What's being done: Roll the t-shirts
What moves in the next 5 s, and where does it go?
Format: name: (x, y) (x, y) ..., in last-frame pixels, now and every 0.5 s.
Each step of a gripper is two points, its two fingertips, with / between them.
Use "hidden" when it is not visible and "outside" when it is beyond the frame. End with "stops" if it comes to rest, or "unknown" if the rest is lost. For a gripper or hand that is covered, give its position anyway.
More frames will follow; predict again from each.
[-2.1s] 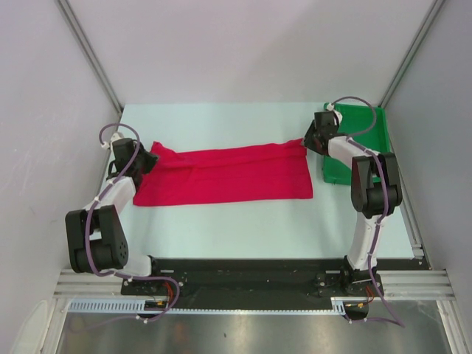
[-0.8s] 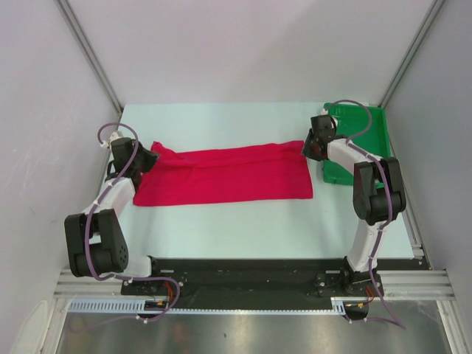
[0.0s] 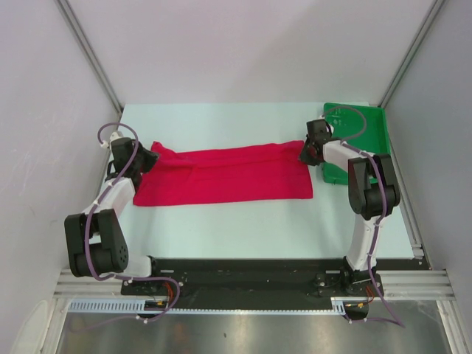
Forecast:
robot's left gripper: (157, 155)/(157, 155) (155, 155)/(155, 155) (148, 160)/(148, 160) (147, 162)/(147, 162) (148, 175)/(152, 170) (145, 156)/(150, 149) (157, 157)/(160, 153) (157, 161)/(157, 161) (156, 160)/(156, 160) (147, 149)/(153, 141) (148, 144)/(156, 139)
robot's right gripper: (302, 160)/(305, 162) (305, 161)/(305, 161) (308, 159)/(308, 159) (309, 166)/(309, 166) (305, 167)/(314, 170) (300, 148)/(310, 152) (297, 143)/(306, 147) (302, 148)/(302, 148) (307, 147)/(307, 147) (302, 136)/(315, 141) (278, 143)/(290, 145)

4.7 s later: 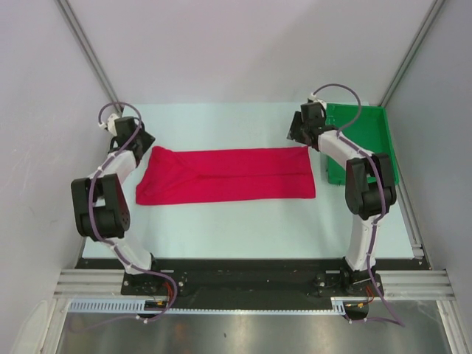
robot's left gripper: (145, 145)/(151, 138) (150, 140)/(159, 136) (154, 149)/(162, 147) (150, 146)/(156, 145) (151, 149)/(156, 148) (151, 150)/(151, 150) (144, 152)/(144, 152) (132, 148)/(142, 139) (155, 184)/(160, 177) (160, 198)/(164, 191) (156, 175)/(159, 172)
robot's right gripper: (291, 136)/(304, 139) (278, 148)/(290, 150) (279, 152)/(291, 154) (282, 157)/(293, 158) (286, 156)/(297, 158) (287, 157)/(297, 159) (287, 157)/(297, 158) (286, 156)/(297, 158) (285, 152)/(299, 155) (281, 155)/(295, 157) (281, 155)/(295, 157)

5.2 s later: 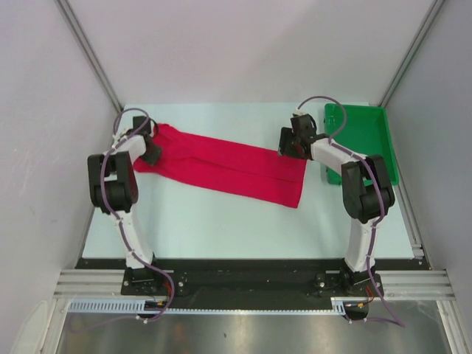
red t-shirt: (223, 165) (218, 159) (215, 154) (215, 154) (215, 154) (216, 156) (219, 159) (223, 165) (226, 170) stops
robot's left gripper: (155, 163)/(157, 160) (151, 139)/(159, 131) (200, 163)/(209, 159) (252, 198)/(264, 201) (264, 205)/(274, 211) (269, 208)/(270, 209) (274, 218)/(274, 218) (273, 230)/(279, 235) (262, 209)/(269, 212) (249, 207)/(257, 209) (251, 206)/(258, 208)
robot's right gripper: (280, 153)/(294, 155) (281, 150)/(296, 152) (290, 162)/(304, 164) (292, 169)/(304, 172) (291, 169)/(302, 172) (293, 171)/(298, 172) (301, 167)/(302, 167) (308, 186)/(317, 188) (289, 195)/(299, 197) (285, 206)/(293, 206) (289, 208)/(290, 208)

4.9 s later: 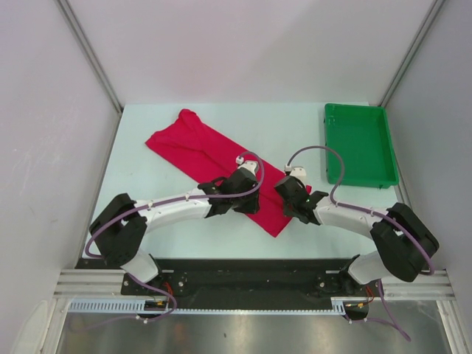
robot's left gripper: (251, 206)/(258, 207) (252, 206)/(259, 208) (252, 208)/(260, 209) (253, 210)/(261, 211) (266, 217)/(278, 222) (274, 225)/(286, 234) (275, 228)/(278, 231) (282, 236)/(282, 236) (280, 231)/(280, 231) (268, 225)/(268, 225) (263, 219)/(263, 219)
robot's right gripper: (289, 208)/(291, 208) (287, 207)/(294, 206) (289, 208)/(289, 208) (284, 213)/(292, 212) (311, 187)/(321, 191) (305, 187)/(314, 193) (304, 189)/(307, 191) (314, 191)/(314, 191) (312, 193)/(312, 193) (299, 184)/(300, 184) (293, 179)/(294, 179)

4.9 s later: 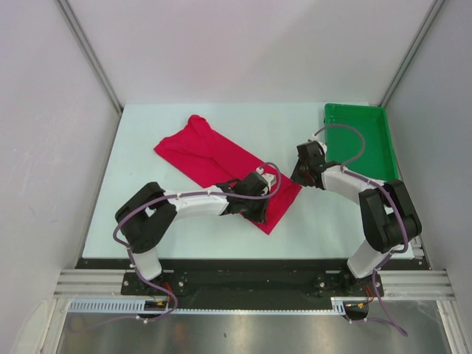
robot's left gripper: (265, 221)/(265, 221) (260, 215)/(260, 215) (247, 207)/(259, 210) (274, 210)/(274, 210) (272, 207)/(272, 207) (261, 204)/(261, 204) (258, 203)/(258, 203) (252, 218)/(252, 218) (262, 208)/(262, 208) (274, 208)/(274, 208) (270, 211)/(271, 212)
robot's right gripper: (294, 179)/(294, 179) (290, 177)/(290, 177) (285, 170)/(295, 173) (293, 177)/(295, 178) (284, 182)/(285, 182) (282, 180)/(286, 181) (278, 180)/(282, 181) (276, 198)/(280, 199) (294, 182)/(298, 184) (293, 186)/(297, 187) (290, 180)/(294, 182)

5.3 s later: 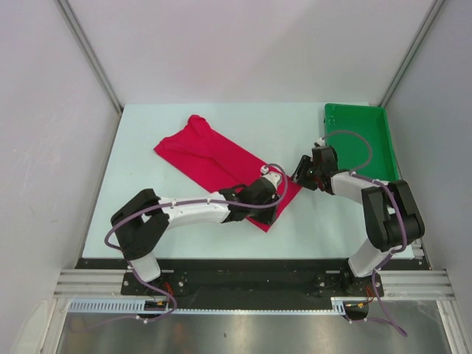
red t-shirt: (226, 171) (226, 171) (226, 171) (226, 171) (226, 171) (226, 171) (226, 171) (235, 179) stops
robot's left gripper: (265, 215)/(274, 219) (262, 221)/(272, 228) (263, 223)/(272, 230) (263, 224)/(270, 229) (265, 223)/(272, 229) (266, 225)/(272, 230) (267, 228)/(267, 228) (279, 238)/(279, 238) (274, 238)/(274, 238) (271, 232)/(271, 232) (271, 231)/(271, 231)
robot's right gripper: (291, 179)/(299, 183) (300, 187)/(308, 191) (296, 184)/(303, 188) (296, 183)/(300, 185) (297, 184)/(300, 185) (297, 184)/(300, 185) (298, 185)/(298, 185) (311, 193)/(311, 193) (306, 188)/(307, 189) (300, 183)/(310, 187) (299, 187)/(315, 192)

